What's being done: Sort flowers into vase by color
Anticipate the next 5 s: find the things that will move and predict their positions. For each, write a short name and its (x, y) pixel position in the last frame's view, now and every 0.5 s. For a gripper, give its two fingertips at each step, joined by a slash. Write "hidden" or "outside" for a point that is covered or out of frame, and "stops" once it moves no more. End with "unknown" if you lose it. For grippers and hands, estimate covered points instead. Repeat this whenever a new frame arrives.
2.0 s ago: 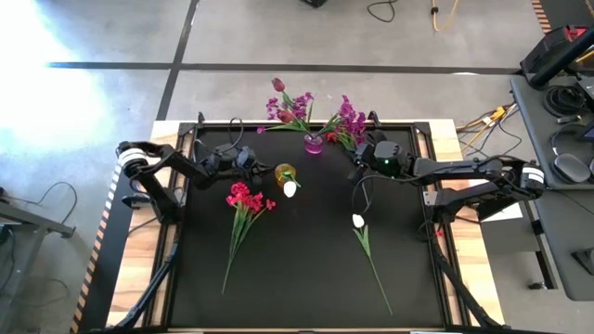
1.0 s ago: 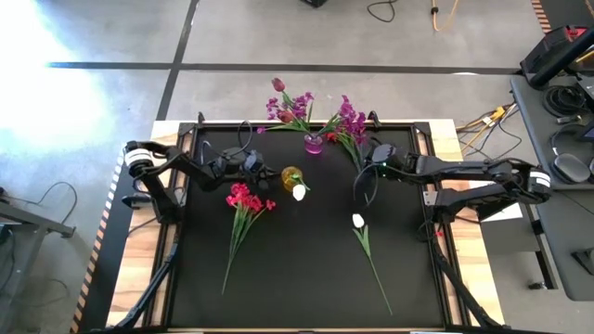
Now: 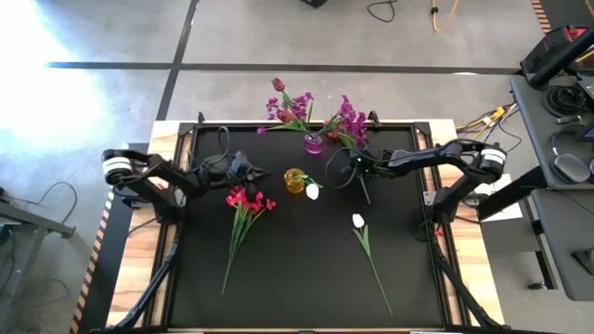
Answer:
red flower bunch: (349, 150) (346, 157) (344, 163) (338, 163) (328, 152) (317, 140) (309, 135) (305, 136) (303, 131) (301, 123) (300, 115)
left gripper: (271, 173)/(271, 172) (269, 173)/(269, 171) (267, 172)/(267, 170) (266, 170)/(266, 168) (264, 166)/(264, 164) (263, 162)/(263, 161) (281, 161)/(281, 154) (298, 156)/(298, 143) (303, 149)/(303, 138) (304, 144)/(304, 136) (305, 138)/(305, 134)
right gripper: (355, 169)/(357, 166) (360, 176)/(362, 174) (365, 184)/(367, 181) (360, 184)/(362, 181) (342, 172)/(343, 170) (324, 161)/(325, 158) (318, 157)/(319, 155) (315, 157)/(316, 154) (312, 157)/(314, 151) (310, 156)/(314, 145) (308, 156)/(314, 139)

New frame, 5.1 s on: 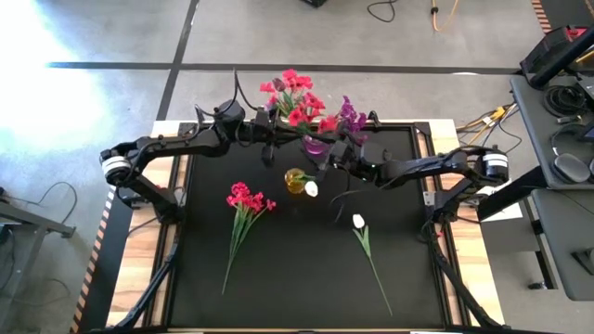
red flower bunch: (300, 113) (293, 116) (287, 125) (294, 131) (299, 134) (302, 136) (304, 136) (308, 129) stops
left gripper: (305, 136)/(305, 134) (295, 140)/(295, 137) (290, 153)/(290, 150) (295, 160)/(295, 157) (296, 164)/(296, 159) (293, 168)/(294, 160) (289, 171)/(290, 161) (279, 170)/(278, 160) stops
right gripper: (307, 156)/(314, 138) (329, 148)/(336, 131) (344, 148)/(353, 132) (345, 151)/(355, 135) (344, 155)/(353, 140) (343, 160)/(352, 145) (346, 168)/(355, 153) (361, 191)/(366, 176) (358, 220)/(361, 206) (355, 235)/(365, 226) (359, 243)/(368, 238)

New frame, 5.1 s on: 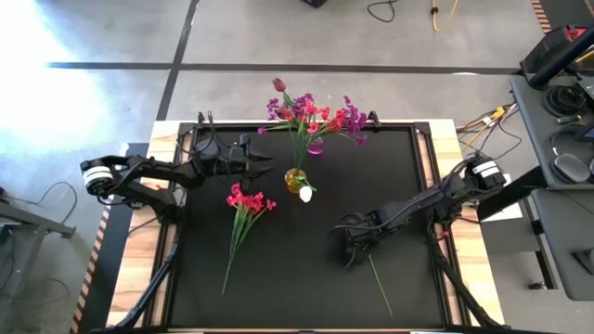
white tulip: (368, 253) (359, 224) (351, 195) (342, 165) (332, 173) (323, 166) (314, 159) (314, 157) (314, 154) (309, 156) (302, 158)
right gripper: (360, 244)/(368, 239) (354, 220)/(360, 216) (347, 195)/(351, 192) (341, 171)/(343, 168) (335, 179)/(336, 176) (324, 171)/(325, 168) (314, 162)/(315, 160) (314, 159)/(315, 157) (315, 156)/(315, 154) (310, 158)/(311, 155) (301, 159)/(302, 157)

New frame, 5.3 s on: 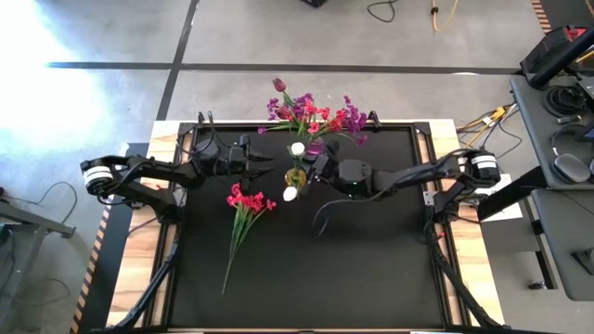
white tulip: (297, 159) (294, 163) (295, 167) (296, 168) (295, 168) (294, 170) (296, 171) stops
right gripper: (296, 161)/(297, 158) (287, 156)/(290, 152) (287, 155)/(292, 148) (288, 156)/(297, 145) (286, 159)/(296, 142) (281, 167)/(291, 144) (275, 165)/(284, 141) (269, 168)/(278, 141) (284, 169)/(291, 156) (320, 170)/(320, 167) (340, 181)/(340, 178)

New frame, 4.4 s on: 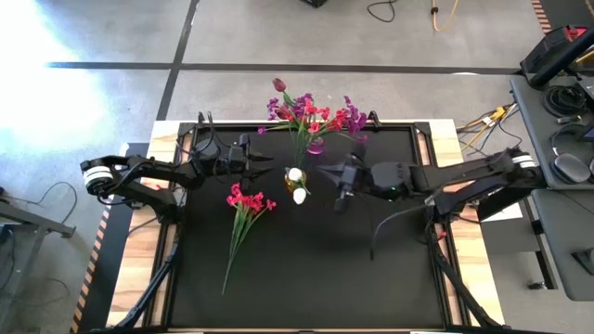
red flower bunch: (242, 223) (242, 223) (242, 223) (242, 223) (242, 223) (242, 223) (241, 223) (243, 219) (251, 206) (255, 197) (256, 196)
left gripper: (275, 169)/(274, 159) (268, 170)/(268, 166) (248, 188)/(249, 183) (237, 214)/(242, 204) (236, 228)/(243, 216) (236, 235)/(243, 226) (235, 233)/(239, 230) (232, 231)/(235, 229) (241, 222)/(242, 219) (254, 211)/(254, 208) (261, 207)/(261, 204)
right gripper: (316, 168)/(316, 165) (336, 179)/(336, 176) (342, 185)/(342, 183) (343, 186)/(343, 184) (343, 186)/(343, 185) (343, 186)/(343, 185) (343, 186)/(343, 185) (343, 186)/(343, 185) (342, 192)/(342, 190) (340, 207)/(340, 200) (332, 229)/(331, 216)

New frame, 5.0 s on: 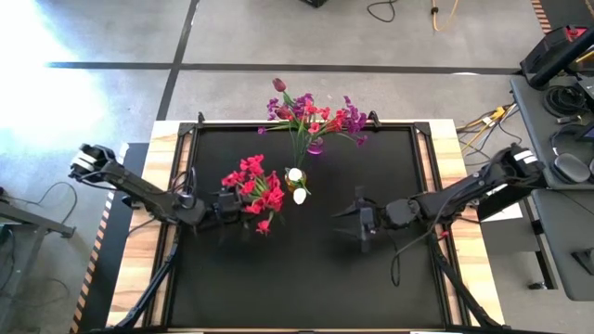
red flower bunch: (256, 196) (272, 199) (283, 202) (286, 204) (286, 204) (288, 204) (289, 204) (304, 205) (328, 202) (368, 173) (341, 165)
left gripper: (261, 207)/(261, 204) (275, 207)/(275, 205) (285, 209)/(285, 207) (289, 212)/(289, 209) (289, 212)/(289, 209) (290, 213)/(290, 210) (290, 214)/(290, 210) (292, 219)/(292, 207) (294, 220)/(293, 202) (282, 203)/(279, 192) (281, 199)/(278, 190)
right gripper: (332, 229)/(331, 216) (317, 229)/(316, 212) (306, 228)/(306, 209) (306, 228)/(306, 210) (306, 227)/(306, 212) (301, 222)/(301, 213) (296, 218)/(296, 214) (310, 212)/(310, 210) (331, 204)/(331, 201) (351, 177)/(352, 174) (329, 168)/(329, 165)

